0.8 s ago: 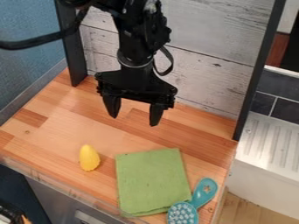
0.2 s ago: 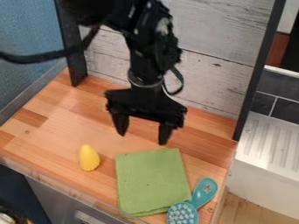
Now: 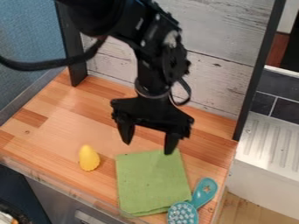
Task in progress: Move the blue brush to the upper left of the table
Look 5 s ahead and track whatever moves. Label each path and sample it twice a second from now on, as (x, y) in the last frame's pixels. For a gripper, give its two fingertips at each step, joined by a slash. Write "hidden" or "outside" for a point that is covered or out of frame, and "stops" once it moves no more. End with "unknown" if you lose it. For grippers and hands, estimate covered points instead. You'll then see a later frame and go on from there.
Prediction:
blue brush: (192, 204) (192, 204) (193, 205) (192, 205) (190, 200) (197, 178) (187, 156) (151, 133) (115, 110) (98, 103) (95, 104)
black robot gripper: (128, 144)/(167, 154) (143, 177)/(184, 193) (155, 209)/(197, 222) (154, 218)/(195, 222) (156, 218)/(191, 222) (163, 197)/(199, 207) (156, 176)/(191, 186) (128, 155)/(160, 159) (100, 133)/(128, 131) (87, 126)/(116, 121) (85, 129)/(117, 122)

